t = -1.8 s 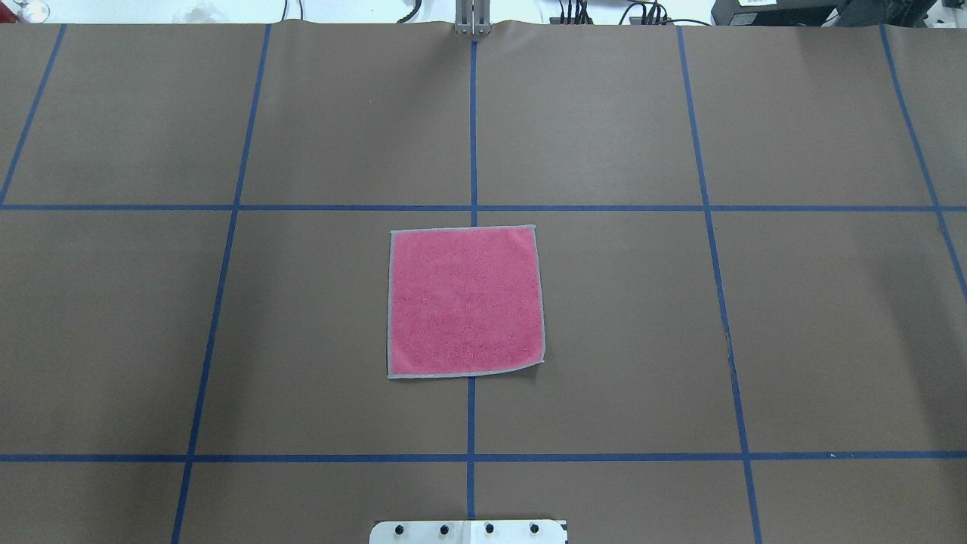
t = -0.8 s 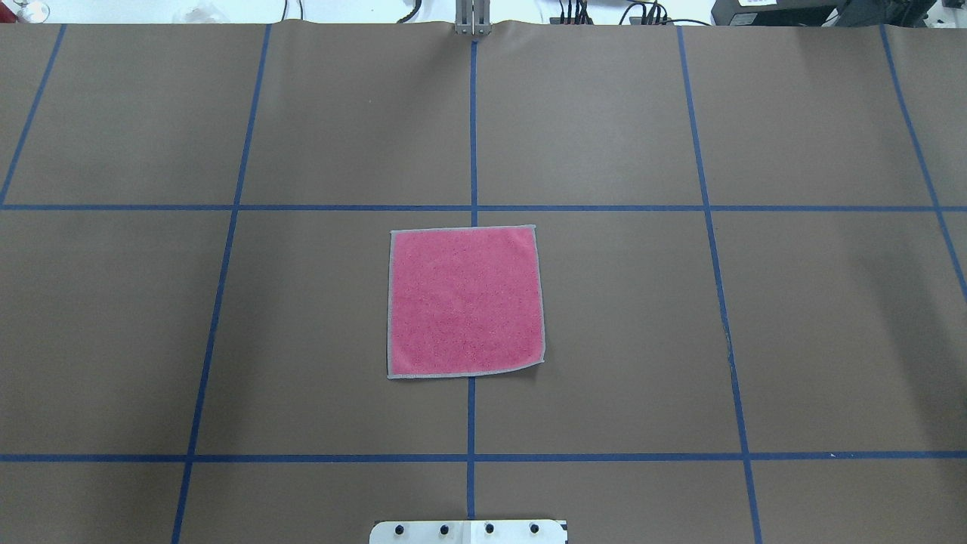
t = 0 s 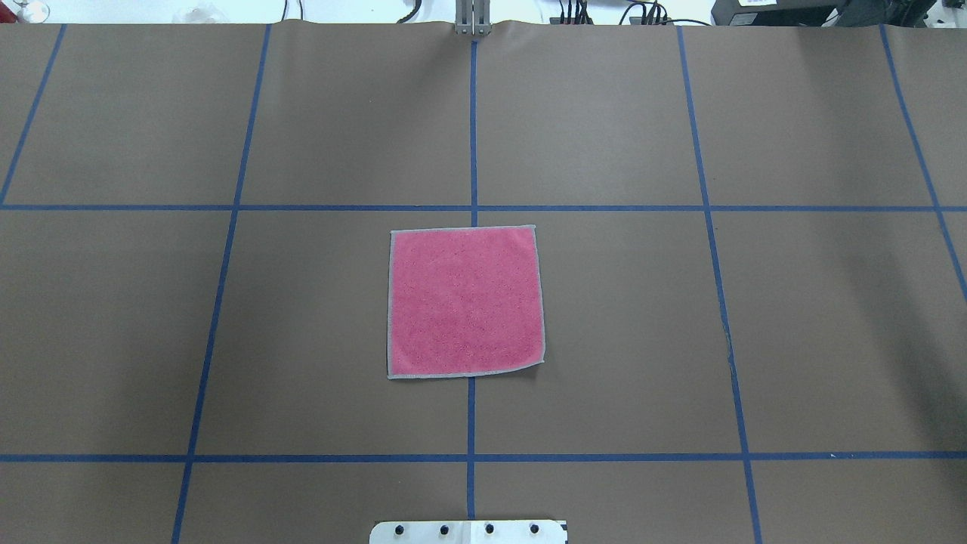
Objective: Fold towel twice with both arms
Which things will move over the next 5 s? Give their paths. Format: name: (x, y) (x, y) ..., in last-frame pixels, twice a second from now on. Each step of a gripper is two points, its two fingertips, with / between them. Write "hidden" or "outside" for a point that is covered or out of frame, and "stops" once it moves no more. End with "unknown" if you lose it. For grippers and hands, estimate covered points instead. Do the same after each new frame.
robot's left gripper: outside outside outside/(47, 173) (148, 189)/(198, 188) (256, 237)/(309, 222) (322, 288)/(373, 266) (347, 318)/(397, 295) (352, 327)/(402, 304) (349, 328)/(399, 305) stops
robot's right gripper: outside outside (907, 181)/(963, 174) (766, 205)/(824, 218) (665, 235)/(715, 267) (599, 274)/(643, 315) (536, 294)/(576, 335) (522, 309)/(560, 351) (528, 334)/(554, 363) (529, 347)/(548, 370) (537, 353)/(537, 353)

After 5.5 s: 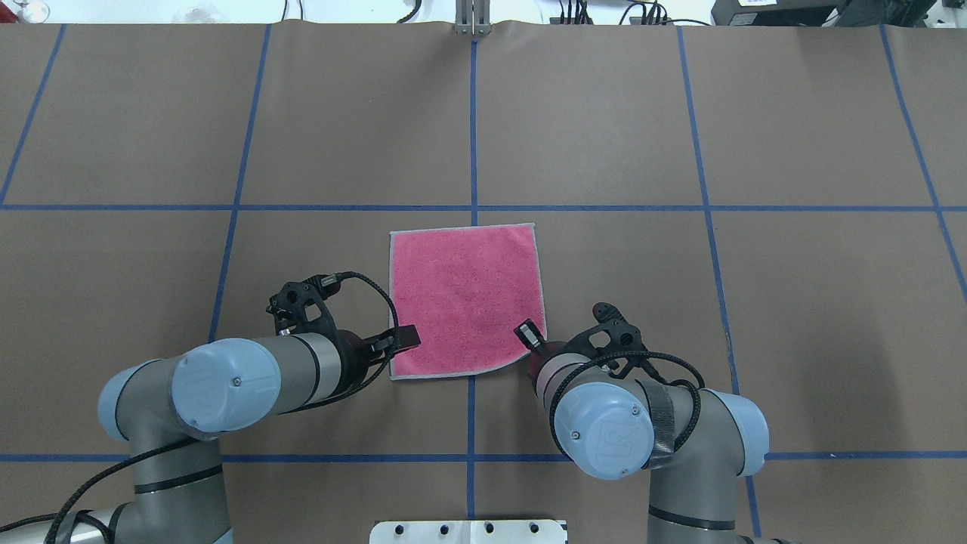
robot's left gripper: (364, 359)/(413, 338) (382, 361)/(421, 344) (383, 361)/(417, 346) (384, 360)/(417, 346) (384, 360)/(417, 346) (392, 358)/(424, 345) (392, 357)/(424, 344) (398, 356)/(430, 344) (402, 356)/(432, 347) (403, 356)/(430, 349) (399, 358)/(422, 352)

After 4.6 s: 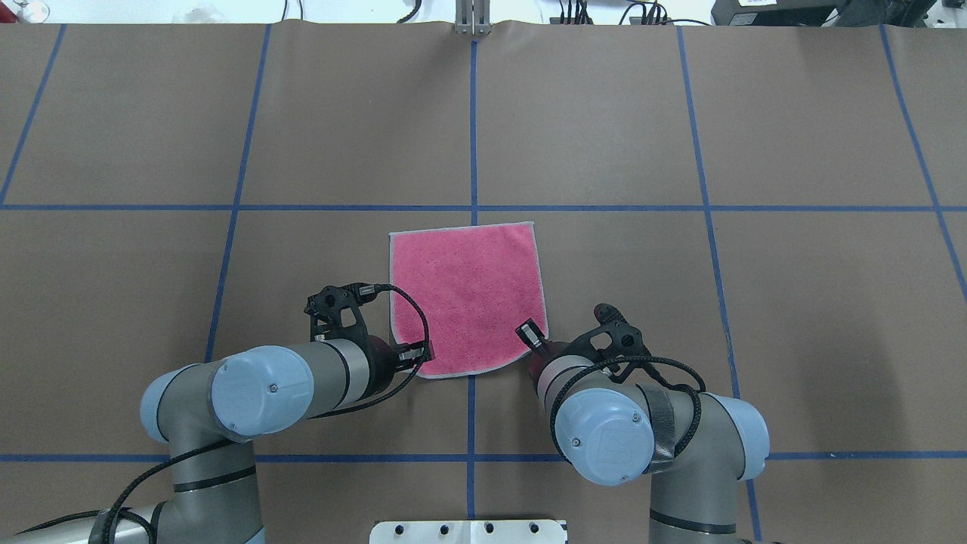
robot's left gripper: (403, 356)/(429, 350) (398, 360)/(422, 354) (401, 366)/(422, 361) (399, 367)/(416, 363) (397, 369)/(413, 366) (399, 372)/(414, 369) (404, 380)/(415, 378) (409, 380)/(412, 380) (410, 383)/(411, 383) (409, 379)/(410, 379) (405, 348)/(406, 348)

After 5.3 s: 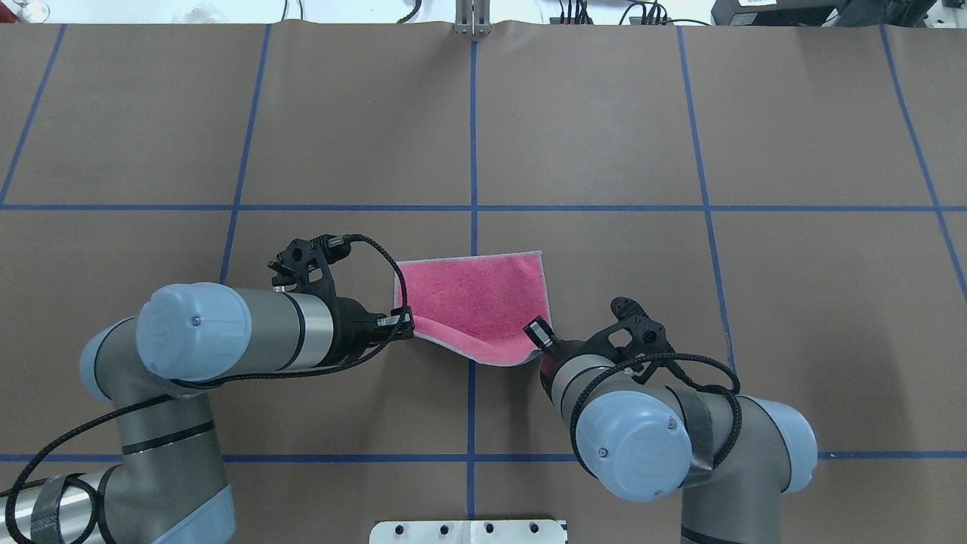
pink and gray towel: (474, 307) (472, 301) (470, 296) (470, 293) stops
robot's left gripper: (408, 330)/(409, 330) (414, 305)/(415, 304) (409, 289)/(409, 289) (409, 279)/(410, 279) (412, 275)/(412, 275) (408, 270)/(408, 269) (402, 266)/(402, 266) (405, 265)/(405, 264) (396, 265)/(420, 257) (381, 264)/(431, 249) (359, 283)/(408, 264)
robot's right gripper: (548, 344)/(548, 344) (545, 307)/(545, 308) (542, 283)/(542, 283) (552, 270)/(552, 270) (549, 269)/(549, 269) (543, 263)/(543, 263) (534, 260)/(535, 260) (534, 258)/(534, 259) (533, 237)/(548, 255) (526, 213)/(571, 249) (587, 181)/(643, 205)

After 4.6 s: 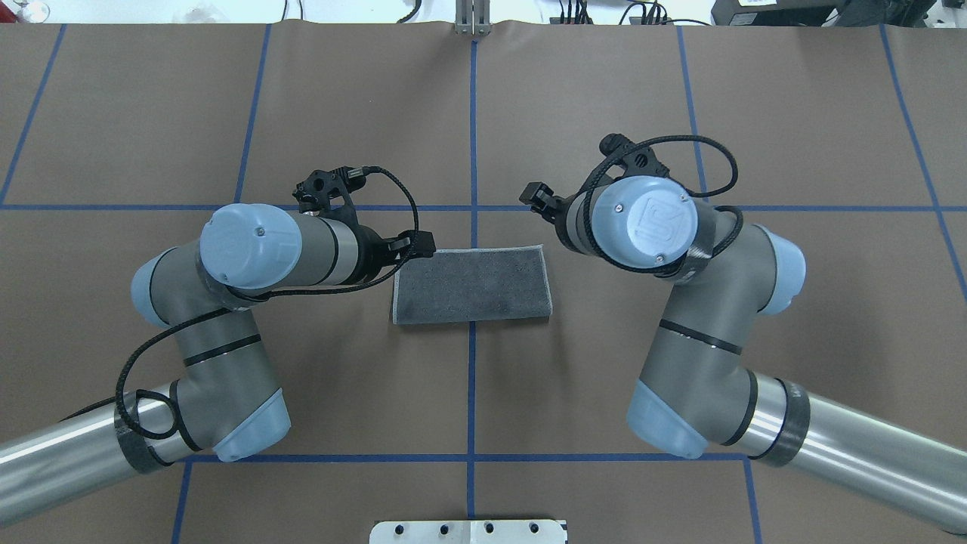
pink and gray towel: (471, 286) (471, 286) (471, 286) (471, 286) (471, 286) (471, 286) (471, 286) (470, 286) (469, 286) (436, 287) (391, 290)
robot's left gripper: (377, 266)/(428, 251) (358, 293)/(406, 272) (370, 321)/(412, 295) (384, 322)/(411, 302) (387, 325)/(413, 303) (392, 325)/(414, 306) (395, 328)/(414, 313) (404, 322)/(408, 318) (404, 318)/(406, 317) (367, 308)/(368, 307) (313, 292)/(314, 292)
robot's right gripper: (538, 207)/(586, 241) (608, 173)/(666, 192) (671, 165)/(732, 170) stops

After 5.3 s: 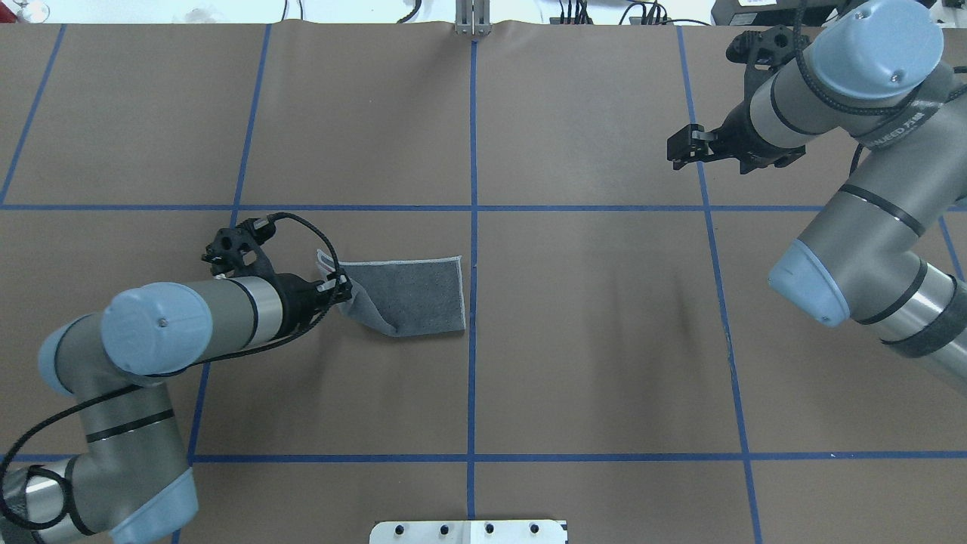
pink and gray towel: (399, 296) (416, 294) (433, 299) (439, 300) stops
robot's left gripper: (345, 292)/(346, 292) (417, 295)/(417, 294) (453, 297)/(454, 297) (475, 300)/(476, 299) (455, 299)/(495, 286) (390, 266)/(447, 258) (220, 227)/(280, 239) (25, 186)/(85, 210) outside outside outside
robot's right gripper: (677, 165)/(739, 168) (677, 164)/(738, 168) (677, 165)/(738, 168) (677, 164)/(738, 168) (678, 163)/(739, 167) (731, 149)/(793, 149) (897, 169)/(961, 156) outside outside stops

